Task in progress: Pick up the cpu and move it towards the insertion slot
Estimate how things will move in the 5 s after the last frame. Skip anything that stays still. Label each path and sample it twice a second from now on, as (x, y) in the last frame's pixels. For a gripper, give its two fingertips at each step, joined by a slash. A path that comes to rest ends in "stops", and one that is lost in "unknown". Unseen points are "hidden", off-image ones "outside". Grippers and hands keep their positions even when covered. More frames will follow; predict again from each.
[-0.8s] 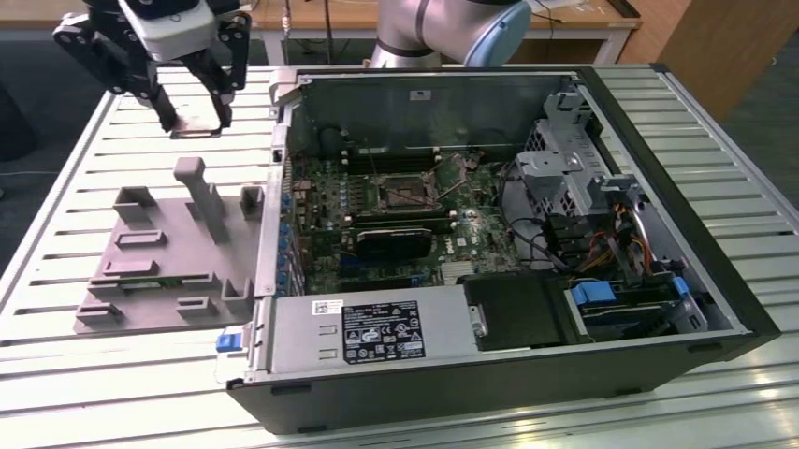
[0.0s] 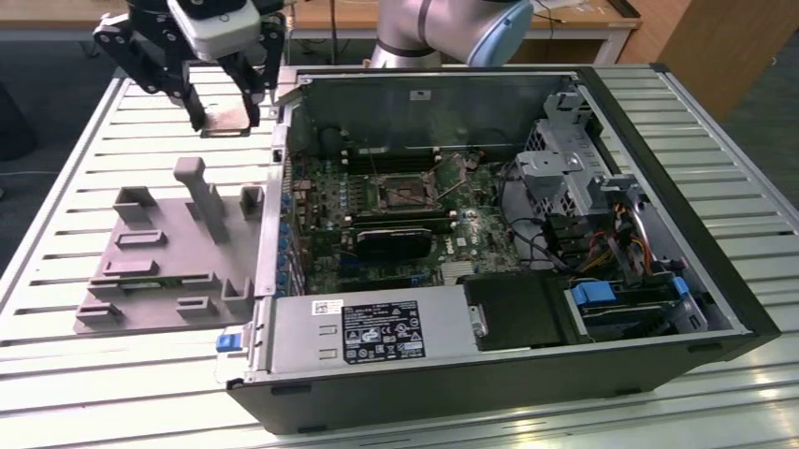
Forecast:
silver square CPU: (225, 121) (243, 118) (263, 118) (284, 117) (306, 116) (327, 115) (349, 115) (370, 114) (391, 114) (409, 113) (425, 112)
gripper: (253, 120)/(207, 122) (271, 119)/(225, 121) (289, 119)/(243, 121) (310, 118)/(264, 120) (331, 118)/(285, 119) (352, 117)/(307, 119) (373, 117)/(329, 118) (394, 116)/(350, 117) (413, 116)/(370, 117) (430, 116)/(388, 116) (446, 115)/(404, 116)

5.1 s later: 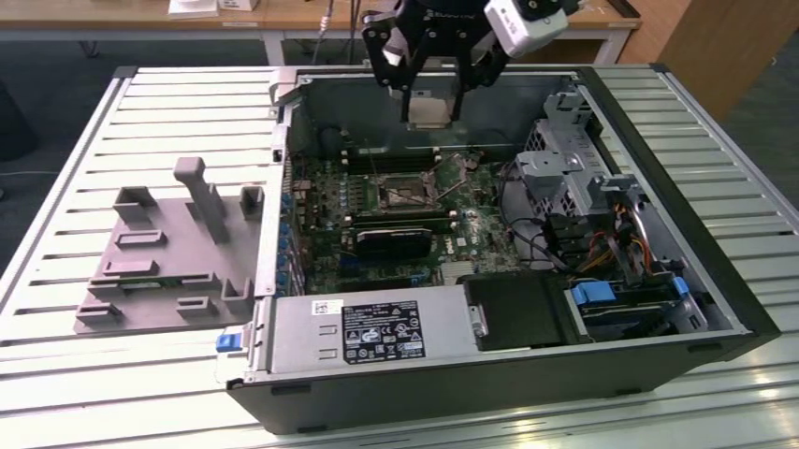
silver square CPU: (428, 112) (437, 112) (439, 112) (439, 112) (439, 110) (438, 107) (435, 103) (431, 100) (427, 95) (423, 92) (421, 90)
gripper: (449, 115)/(407, 116) (458, 115)/(417, 115) (459, 116)/(417, 116) (460, 116)/(419, 116) (459, 114)/(419, 115) (457, 110)/(418, 111) (454, 106)/(416, 108) (451, 103)/(413, 104) (446, 98)/(409, 100) (442, 94)/(406, 95) (438, 92)/(402, 93)

